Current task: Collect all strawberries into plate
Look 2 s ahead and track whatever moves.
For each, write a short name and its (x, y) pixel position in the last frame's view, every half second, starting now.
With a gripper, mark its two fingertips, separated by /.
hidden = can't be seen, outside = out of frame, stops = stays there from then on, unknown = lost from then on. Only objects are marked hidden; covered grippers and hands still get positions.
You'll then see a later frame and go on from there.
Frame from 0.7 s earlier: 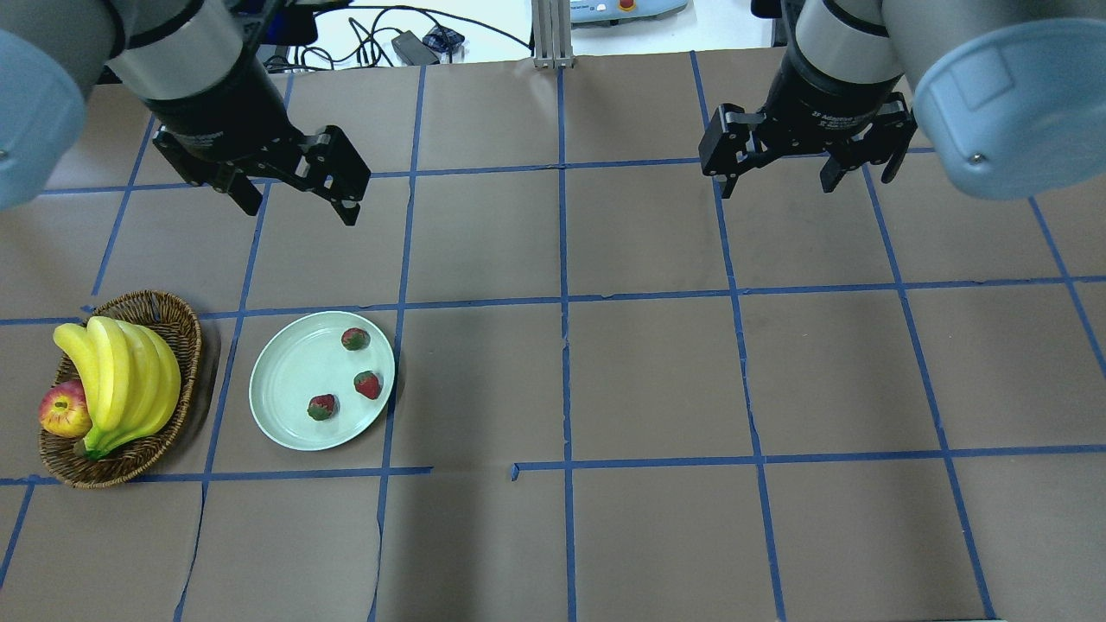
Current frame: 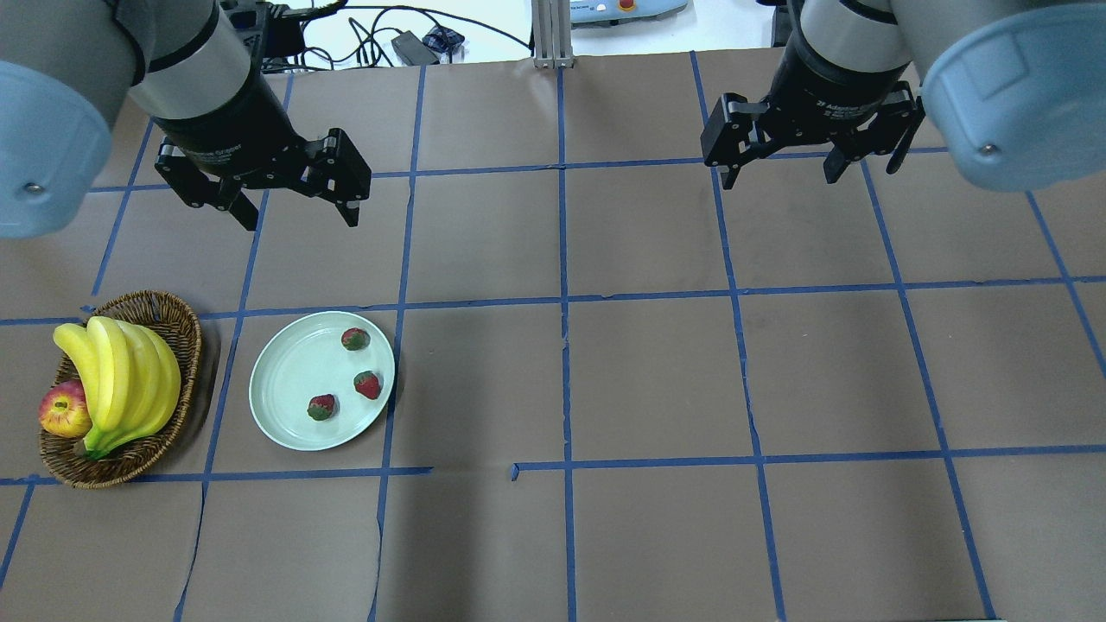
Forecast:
robot's left gripper: (258, 223)/(351, 217) (268, 222)/(361, 214) (287, 216)/(379, 212) (303, 216)/(395, 217) (304, 218)/(396, 220)

